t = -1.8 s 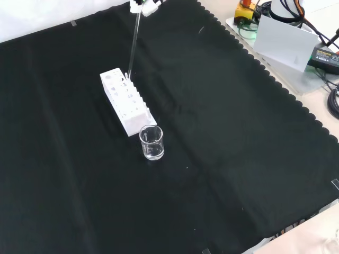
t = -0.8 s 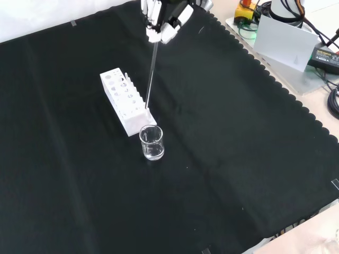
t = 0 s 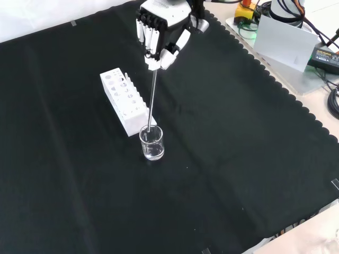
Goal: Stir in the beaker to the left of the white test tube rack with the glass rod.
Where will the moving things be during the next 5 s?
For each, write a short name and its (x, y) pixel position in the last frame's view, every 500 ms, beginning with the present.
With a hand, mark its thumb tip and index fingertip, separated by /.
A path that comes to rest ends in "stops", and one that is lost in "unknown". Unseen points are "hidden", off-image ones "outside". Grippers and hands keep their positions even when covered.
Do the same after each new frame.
glass rod: (152, 98) (151, 104) (149, 105) (148, 109) (148, 114) (149, 117) (150, 120) (147, 121) (145, 119) (160, 123) (152, 128)
white robot hand: (163, 66)/(155, 67) (161, 74)/(152, 75) (158, 76)/(149, 77) (156, 81)/(147, 83) (154, 87)/(146, 90) (155, 91)/(147, 94) (156, 95)/(148, 98) (151, 95)/(144, 98) (149, 94)/(141, 96) (167, 99)/(159, 103) (157, 103)/(149, 106)

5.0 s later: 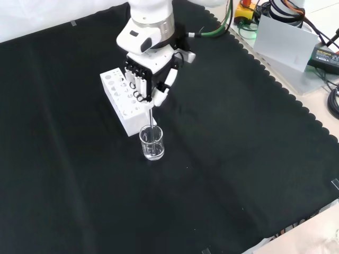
glass rod: (152, 128) (141, 121) (150, 120) (148, 122) (141, 123) (145, 118) (149, 122) (150, 127) (147, 124) (149, 121) (154, 120)
white robot hand: (157, 103)/(149, 106) (144, 98)/(137, 101) (155, 94)/(147, 97) (152, 98)/(144, 101) (144, 101)/(137, 104) (148, 93)/(141, 96) (154, 96)/(146, 100) (154, 103)/(146, 106) (151, 101)/(143, 104) (153, 97)/(145, 99) (159, 95)/(151, 98)

